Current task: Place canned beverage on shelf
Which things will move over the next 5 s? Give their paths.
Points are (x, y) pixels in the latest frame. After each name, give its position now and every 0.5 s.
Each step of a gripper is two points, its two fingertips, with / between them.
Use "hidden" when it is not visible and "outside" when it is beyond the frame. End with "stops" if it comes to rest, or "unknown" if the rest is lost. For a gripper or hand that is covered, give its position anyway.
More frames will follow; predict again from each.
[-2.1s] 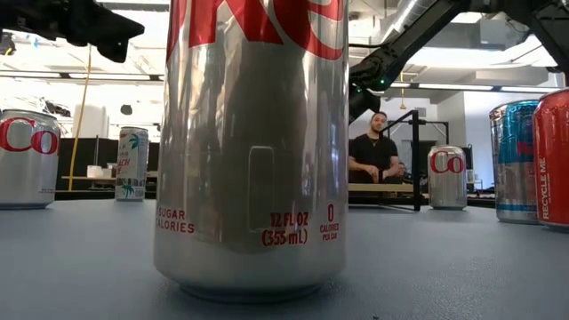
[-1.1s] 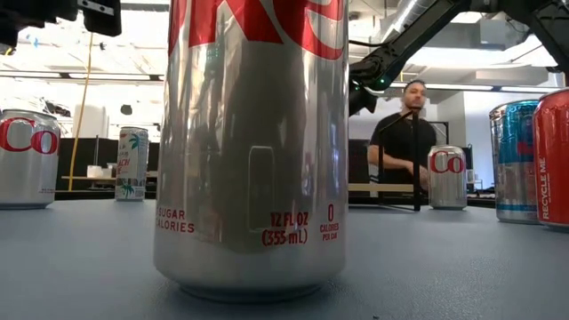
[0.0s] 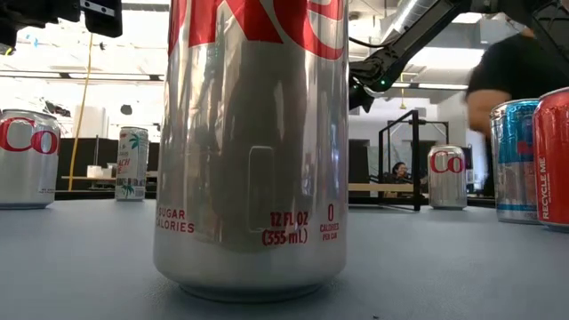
robot's left gripper: outside outside outside outside outside (106, 26)/(106, 26) (116, 51)/(116, 51) (143, 45)/(143, 45) (169, 60)/(158, 53) (170, 78)/(166, 73) (116, 74)/(107, 61)
robot's right gripper: (270, 128)/(270, 128) (269, 125)/(269, 125) (266, 122)/(266, 122) (271, 114)/(271, 114) (319, 53)/(319, 53) (406, 59)/(406, 59) (436, 75)/(436, 75) (374, 6)/(374, 6) (356, 19)/(356, 19) (358, 14)/(358, 14) (352, 26)/(352, 26)

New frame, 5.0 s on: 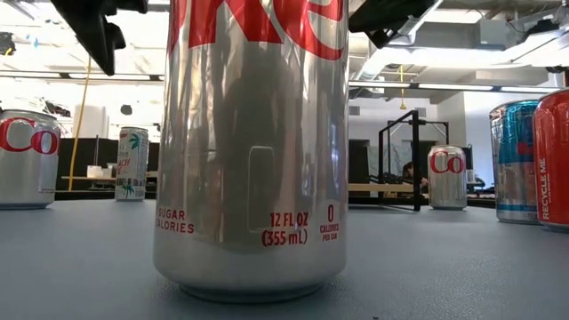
silver Diet Coke can: (25, 159) (25, 159) (25, 159) (25, 159) (24, 159) (79, 128) hidden hidden hidden hidden hidden
robot's left gripper: (116, 74)/(107, 61) (75, 92)/(67, 82) (41, 119)/(32, 115) (38, 133)/(26, 129) (38, 131)/(23, 125) (98, 97)/(84, 77) (202, 71)/(187, 57) (247, 99)/(241, 92) (247, 125)/(244, 119) (252, 125)/(248, 119) (252, 125)/(248, 118)
robot's right gripper: (352, 26)/(352, 26) (353, 28)/(353, 28) (358, 34)/(358, 34) (357, 36)/(357, 36) (357, 36)/(357, 36) (358, 38)/(358, 38) (370, 47)/(370, 47) (384, 75)/(384, 75) (387, 80)/(387, 80) (380, 85)/(380, 85) (379, 85)/(379, 85)

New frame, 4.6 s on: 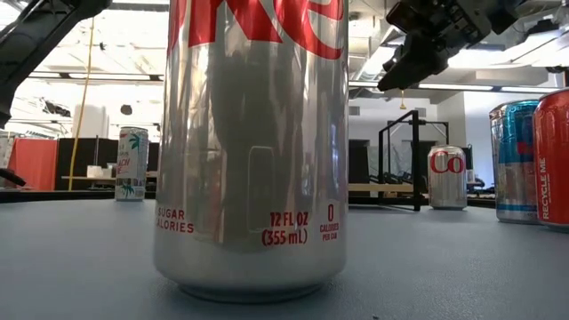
robot's left gripper: (252, 125)/(248, 119) (253, 125)/(248, 118) (259, 99)/(255, 91) (218, 48)/(216, 42) (180, 40)/(173, 24) (159, 46)/(146, 28) (157, 84)/(144, 72) (157, 100)/(142, 88) stops
robot's right gripper: (379, 85)/(379, 85) (379, 85)/(379, 85) (374, 79)/(374, 79) (329, 55)/(329, 55) (282, 53)/(282, 53) (250, 67)/(251, 71) (243, 80)/(256, 92) (239, 102)/(255, 108) (237, 112)/(254, 118) (239, 113)/(254, 119) (246, 118)/(257, 123)

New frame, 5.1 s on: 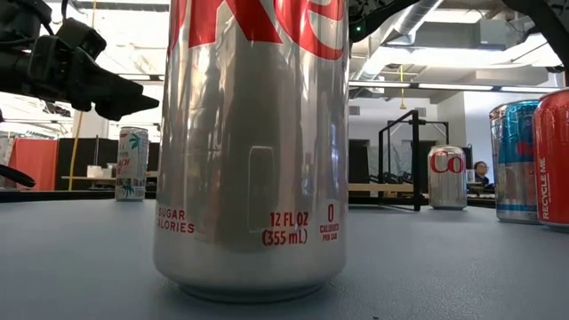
robot's right gripper: (248, 119)/(259, 123) (274, 121)/(284, 124) (293, 133)/(303, 134) (309, 140)/(319, 141) (312, 143)/(323, 143) (307, 136)/(321, 137) (299, 106)/(312, 109) (329, 116)/(341, 114) (344, 141)/(344, 141) (336, 146)/(336, 146) (331, 145)/(331, 145)

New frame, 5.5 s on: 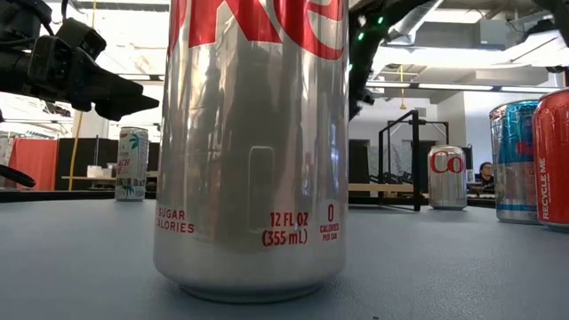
red Fanta can: hidden hidden hidden hidden hidden hidden hidden hidden (333, 112) (349, 149) (351, 151)
robot's right gripper: (333, 132)/(333, 132) (367, 32)/(367, 32) outside (238, 29)/(248, 54) (245, 88)/(258, 108) (243, 133)/(256, 143) (241, 122)/(251, 132) (276, 65)/(277, 79) (326, 88)/(326, 95) (333, 135)/(339, 137) (338, 139)/(349, 141)

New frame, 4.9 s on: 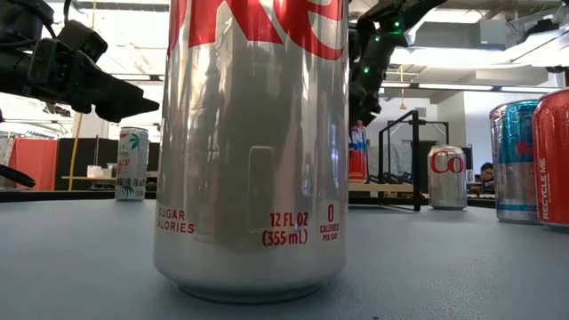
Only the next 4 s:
robot's right gripper: (337, 138)/(348, 141) (332, 124)/(344, 127) (312, 84)/(321, 92) (326, 112)/(326, 112) (335, 130)/(335, 130) (342, 135)/(342, 135) (360, 132)/(360, 132) (363, 135)/(363, 135) (363, 137)/(363, 137)

